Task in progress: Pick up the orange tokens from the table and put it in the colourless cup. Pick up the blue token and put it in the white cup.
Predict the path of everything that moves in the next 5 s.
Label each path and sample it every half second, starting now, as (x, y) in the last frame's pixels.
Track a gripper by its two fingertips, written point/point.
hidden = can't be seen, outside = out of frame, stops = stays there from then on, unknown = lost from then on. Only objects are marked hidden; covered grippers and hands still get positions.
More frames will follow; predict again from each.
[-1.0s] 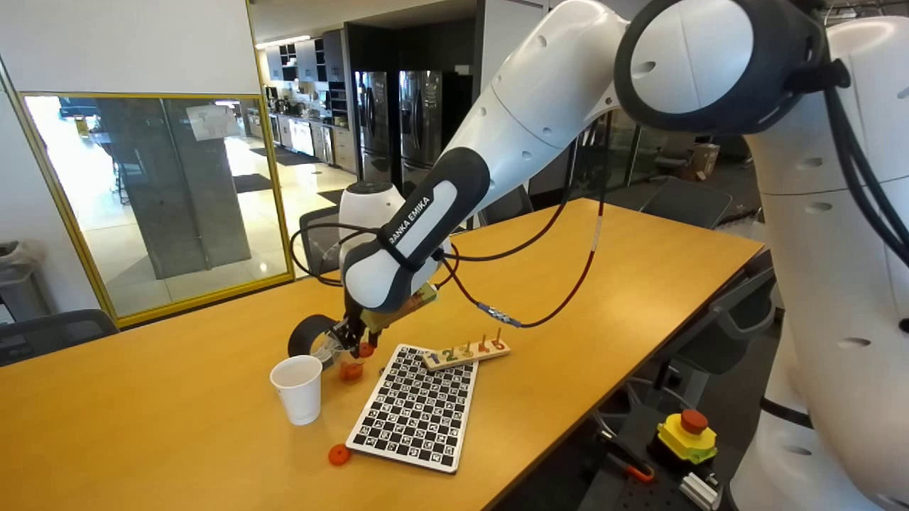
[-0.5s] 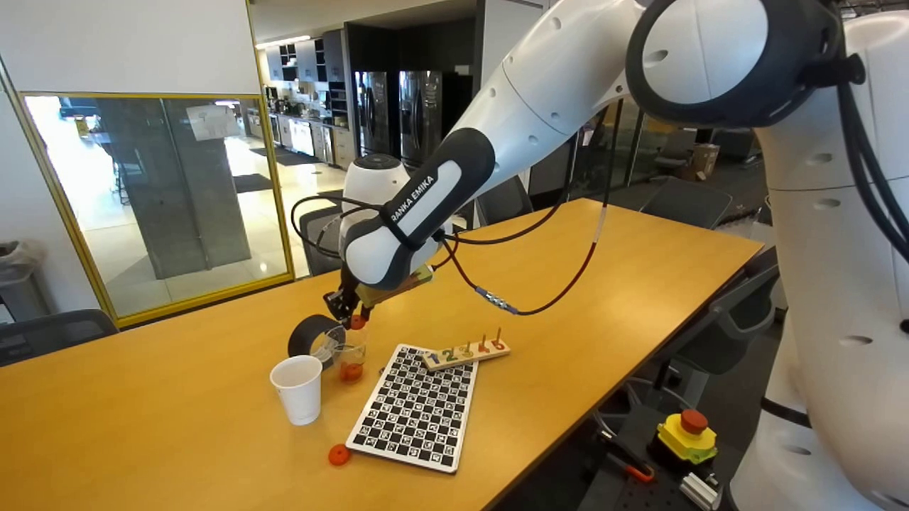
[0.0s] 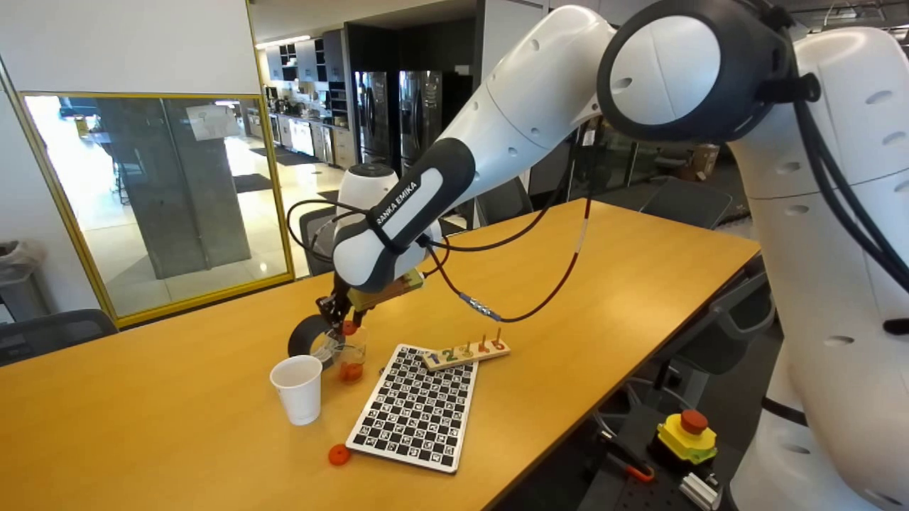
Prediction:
orange ring token: (348, 328) (350, 362) (352, 366) (352, 366) hidden hidden hidden hidden hidden hidden hidden
gripper: (355, 325)/(339, 331) (368, 327)/(338, 340) (366, 334)/(338, 359) (357, 373)/(343, 411) (350, 385)/(353, 426) (335, 401)/(341, 443) (326, 420)/(334, 462) (331, 427)/(339, 468) (335, 430)/(342, 466) (332, 441)/(335, 459) (325, 445)/(327, 462)

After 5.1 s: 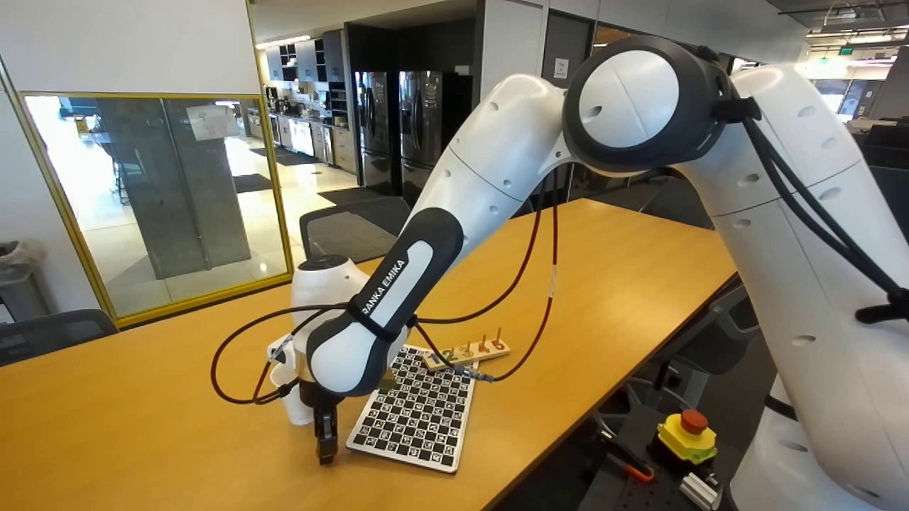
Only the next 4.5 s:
orange ring token: (327, 456) hidden hidden (355, 324) (352, 344) (352, 360) stops
gripper: (324, 443)/(326, 460) (333, 381)/(333, 398) (347, 332)/(344, 347) (358, 318)/(353, 332) (349, 322)/(343, 336) (359, 318)/(345, 343) (398, 308)/(374, 331) (457, 304)/(425, 327) (515, 311)/(481, 333) (565, 309)/(533, 329)

